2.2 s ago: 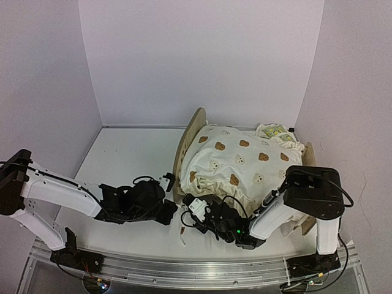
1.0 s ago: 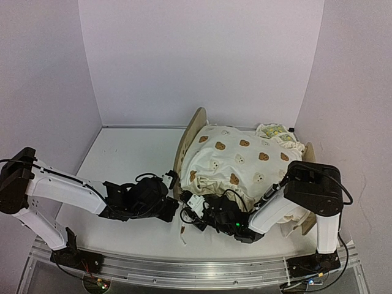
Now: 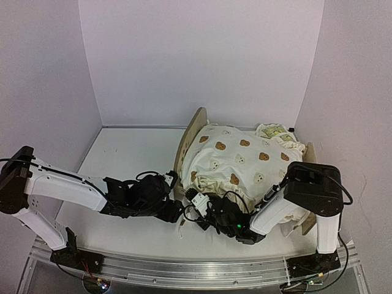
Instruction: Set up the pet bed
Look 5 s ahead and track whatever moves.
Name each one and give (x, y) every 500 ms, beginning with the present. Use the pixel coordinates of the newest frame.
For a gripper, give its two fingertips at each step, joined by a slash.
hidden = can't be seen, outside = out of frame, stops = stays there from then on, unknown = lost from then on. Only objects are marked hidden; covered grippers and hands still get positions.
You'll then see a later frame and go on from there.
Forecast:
wooden pet bed frame: (241, 170) (241, 170) (241, 170) (241, 170) (241, 170) (243, 171) (247, 170) (244, 171) (245, 172) (251, 171) (253, 171)
cream bear-print cushion with ties: (243, 171) (243, 171) (243, 171) (243, 171) (243, 171) (245, 171) (249, 171) (247, 172) (247, 173) (253, 172) (254, 172)
robot's left gripper: (167, 204)/(183, 210) (173, 221)/(185, 228) (179, 226)/(179, 226) (168, 221)/(168, 221) (160, 211)/(160, 211) (157, 192)/(157, 192) (158, 192)/(158, 192) (153, 200)/(153, 200) (149, 202)/(149, 202) (162, 202)/(162, 202) (156, 203)/(156, 203)
robot's right gripper: (193, 202)/(193, 202) (195, 199)/(195, 199) (195, 198)/(195, 198) (200, 202)/(200, 202) (208, 201)/(208, 201) (211, 203)/(211, 203) (218, 201)/(218, 201) (204, 188)/(204, 188) (209, 192)/(209, 192) (227, 199)/(227, 199) (216, 206)/(216, 206)

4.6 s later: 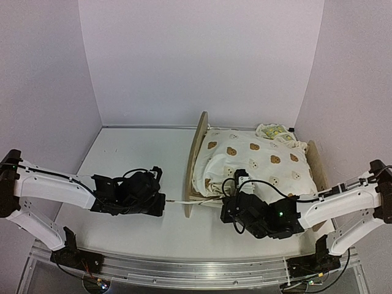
wooden pet bed frame: (253, 171) (252, 171) (252, 172) (251, 172) (246, 171) (245, 171) (245, 171) (245, 171) (243, 171) (231, 168) (194, 158)
cream bear-print cushion with ties: (254, 171) (254, 172) (253, 172) (252, 172) (248, 172) (247, 172) (247, 172) (247, 172) (245, 172) (234, 168) (195, 155)
robot's left gripper: (162, 203)/(162, 203) (155, 204)/(155, 204) (155, 205)/(155, 205) (149, 197)/(149, 197) (135, 196)/(136, 196) (126, 192)/(135, 193) (137, 179)/(154, 183) (173, 155)/(190, 161) (184, 154)/(186, 155) (173, 149)/(175, 150) (124, 145)/(126, 145)
robot's right gripper: (226, 199)/(226, 199) (213, 208)/(213, 208) (222, 215)/(222, 215) (223, 209)/(223, 209) (237, 210)/(238, 210) (228, 213)/(237, 212) (197, 227)/(217, 217) (244, 172)/(268, 161) (265, 169)/(288, 159) (264, 173)/(288, 163) (261, 173)/(287, 165)

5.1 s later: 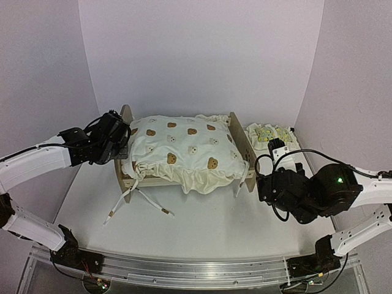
wooden pet bed frame: (183, 156) (180, 157) (185, 157) (189, 157) (192, 157) (190, 157) (187, 158) stops
cream bear-print cushion with ties: (184, 151) (182, 153) (186, 153) (190, 154) (193, 154) (191, 154) (189, 156) (189, 156) (189, 156) (187, 151) (186, 148)
robot's left gripper: (116, 145)/(119, 145) (106, 146)/(118, 145) (106, 153)/(118, 152) (109, 154)/(122, 154) (127, 138)/(137, 139) (123, 136)/(138, 137) (104, 129)/(128, 128) (110, 119)/(133, 117) (118, 133)/(139, 133) (136, 142)/(152, 144) (188, 163)/(204, 183)
robot's right gripper: (258, 175)/(283, 167) (250, 160)/(271, 156) (243, 147)/(257, 147) (250, 158)/(252, 158) (260, 172)/(263, 173) (258, 175)/(266, 177) (253, 156)/(270, 158) (234, 169)/(248, 172) (227, 185)/(237, 187) (231, 166)/(231, 166) (228, 149)/(228, 149)

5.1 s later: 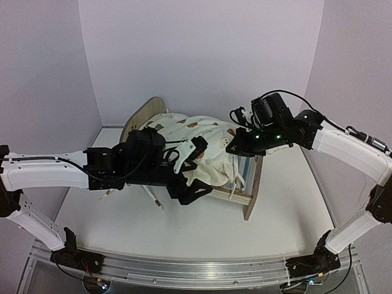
robot's left gripper: (196, 167)/(211, 189) (219, 160)/(237, 187) (230, 160)/(236, 168) (233, 162)/(233, 162) (225, 153)/(225, 153) (222, 152)/(222, 152) (215, 144)/(215, 144) (214, 143)/(214, 143) (216, 147)/(216, 147) (220, 153)/(220, 153) (222, 157)/(222, 157)
robot's right gripper: (228, 150)/(228, 150) (229, 150)/(229, 150) (232, 148)/(232, 148) (232, 143)/(245, 148) (257, 161)/(271, 159) (239, 178)/(254, 171) (234, 176)/(247, 174) (240, 180)/(240, 180) (250, 161)/(250, 161) (258, 156)/(258, 156) (255, 163)/(255, 163)

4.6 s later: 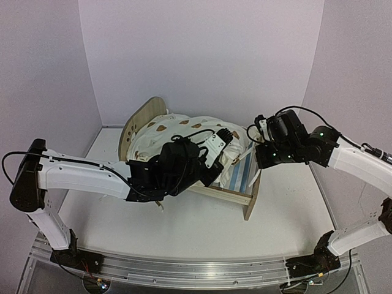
cream bear-print cushion with ties: (186, 146) (187, 148) (187, 149) (187, 150) (189, 153) (191, 157) stops
robot's left gripper: (220, 153)/(220, 153) (222, 158)/(222, 158) (223, 161)/(223, 161) (223, 161)/(223, 161) (224, 169)/(224, 169) (225, 191)/(231, 197) (225, 190)/(236, 201) (229, 227)/(238, 241) (220, 222)/(229, 231) (228, 218)/(236, 226) (230, 212)/(239, 219)
robot's right gripper: (258, 155)/(258, 155) (254, 166)/(254, 166) (245, 167)/(245, 167) (245, 173)/(245, 173) (244, 183)/(250, 182) (253, 177)/(265, 176) (266, 199)/(276, 200) (269, 196)/(282, 199) (279, 190)/(291, 193) (280, 192)/(292, 195) (281, 194)/(292, 196)

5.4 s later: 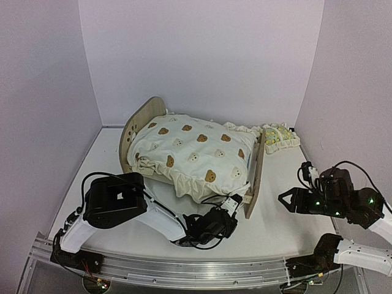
robot's left gripper: (233, 213)/(234, 214) (234, 220)/(234, 220) (236, 243)/(236, 243) (233, 250)/(234, 250) (232, 250)/(239, 258) (221, 236)/(232, 248) (218, 210)/(226, 219) (226, 215)/(232, 223) (228, 213)/(231, 216) (231, 220)/(231, 220) (235, 244)/(235, 244)
robot's right gripper: (280, 197)/(291, 199) (279, 198)/(291, 200) (279, 199)/(290, 200) (276, 201)/(288, 203) (270, 209)/(281, 211) (265, 214)/(276, 216) stops

